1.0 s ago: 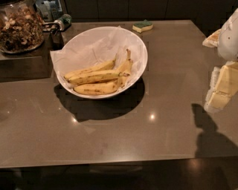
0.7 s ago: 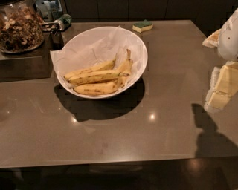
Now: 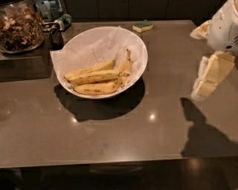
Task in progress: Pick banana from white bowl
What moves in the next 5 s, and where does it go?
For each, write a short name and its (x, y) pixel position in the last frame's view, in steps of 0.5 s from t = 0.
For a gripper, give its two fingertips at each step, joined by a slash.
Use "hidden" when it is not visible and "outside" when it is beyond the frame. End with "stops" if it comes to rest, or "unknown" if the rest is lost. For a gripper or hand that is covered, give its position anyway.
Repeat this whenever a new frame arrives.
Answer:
robot gripper: (191, 35)/(196, 98) (171, 27)/(177, 83) (161, 26)/(167, 81) (150, 28)/(156, 82) (129, 32)/(133, 82) (128, 33)/(132, 83) (123, 38)/(125, 84) (118, 48)/(119, 77) (113, 52)/(114, 75) (107, 53)/(108, 77) (105, 58)/(105, 80)

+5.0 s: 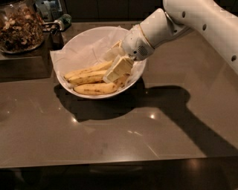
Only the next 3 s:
yellow banana: (97, 76) (97, 76) (98, 75) (101, 68) (104, 61) (110, 54) (121, 49)
robot gripper: (105, 58)/(105, 80) (104, 62)/(104, 81) (104, 66)/(104, 81) (107, 58)/(107, 72) (111, 50)/(111, 64) (117, 43)/(117, 58) (127, 37)/(128, 54)

